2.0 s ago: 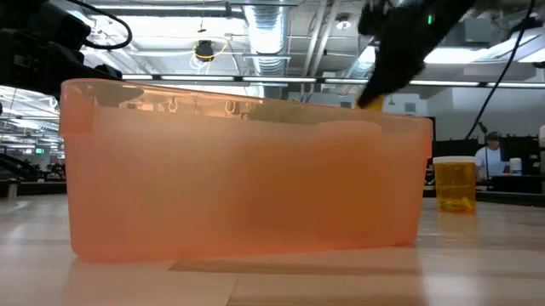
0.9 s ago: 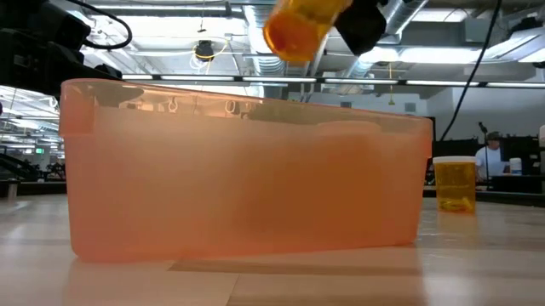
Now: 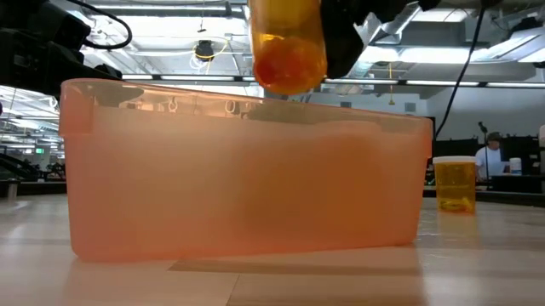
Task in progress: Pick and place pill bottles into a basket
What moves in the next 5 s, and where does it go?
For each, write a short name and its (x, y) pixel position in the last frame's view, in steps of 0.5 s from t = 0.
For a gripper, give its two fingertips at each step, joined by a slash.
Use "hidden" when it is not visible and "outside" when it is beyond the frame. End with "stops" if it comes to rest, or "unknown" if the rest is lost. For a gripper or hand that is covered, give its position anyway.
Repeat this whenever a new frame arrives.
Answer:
amber pill bottle: (286, 37) (270, 105) (272, 158) (280, 173) stops
robot's right gripper: outside/(255, 32) (243, 57)/(241, 83) (244, 113)/(242, 122) (255, 113)/(248, 123) (425, 3)/(373, 51) outside/(504, 150) outside/(527, 181) (537, 175)/(496, 168) (530, 107)/(480, 118) outside outside

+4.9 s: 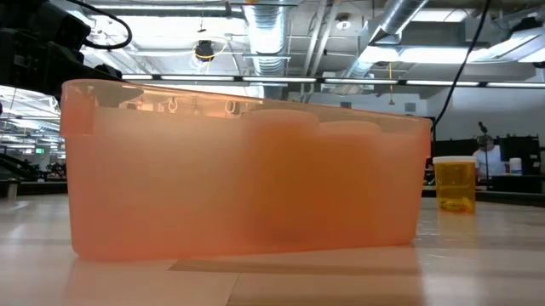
amber pill bottle: hidden (203, 92) (184, 104) (186, 121) (190, 131) (192, 151) (195, 172) (189, 185) stops
robot's right gripper: outside (191, 70)/(207, 86) (167, 88)/(188, 105) (172, 100)/(192, 114) (179, 110)/(200, 123) (177, 182)/(198, 180) (165, 165)/(184, 165) (165, 146)/(188, 148) (189, 125)/(207, 126) (295, 81)/(291, 78) (429, 71)/(410, 53)

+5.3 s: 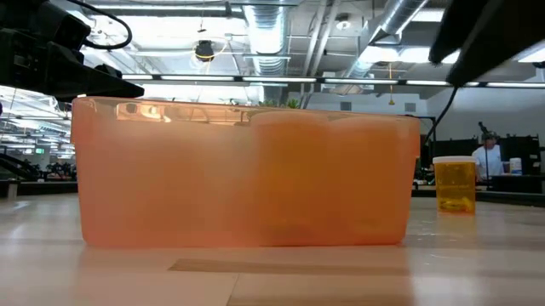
robot's right gripper: (444, 90)/(428, 67) outside/(494, 103) outside/(516, 63) outside/(497, 272) outside outside outside outside (384, 3)/(371, 18) (368, 44)/(362, 51) (352, 53)/(352, 63)

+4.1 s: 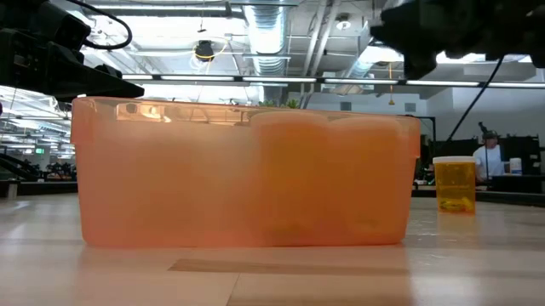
amber pill bottle: (456, 184) (456, 184) (456, 184) (456, 184) (456, 184) (456, 184) (454, 184) (451, 184) (450, 184) (403, 99) (349, 38)
robot's right gripper: (379, 19)/(369, 31) (363, 49)/(358, 56) (355, 47)/(355, 58) (390, 113)/(392, 119) (419, 114)/(417, 123) (457, 127)/(450, 137) (469, 165)/(459, 168) (452, 173)/(442, 174) (443, 186)/(436, 185) (410, 140)/(403, 144) (356, 15)/(345, 39)

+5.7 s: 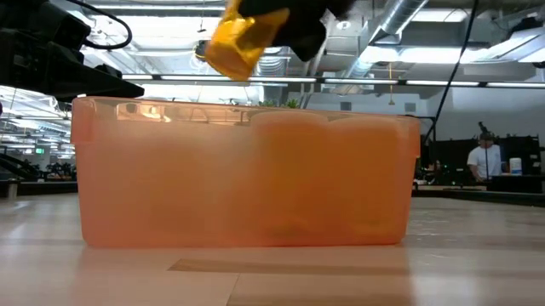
amber pill bottle: (247, 33) (228, 14) (201, 94) (199, 166) (195, 171) (199, 174) stops
robot's right gripper: (249, 30)/(246, 53) outside/(220, 24) (201, 79)/(206, 106) (186, 141)/(196, 159) (183, 100)/(192, 129) outside/(236, 26) outside/(320, 24) outside outside outside/(451, 3) (456, 19)/(422, 37)

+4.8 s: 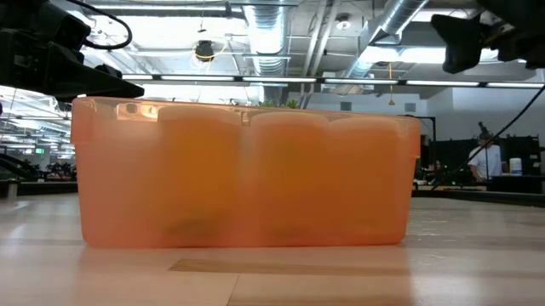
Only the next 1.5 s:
robot's right gripper: outside/(432, 20) (435, 51)/(410, 62) (433, 75)/(413, 85) (435, 77)/(417, 86)

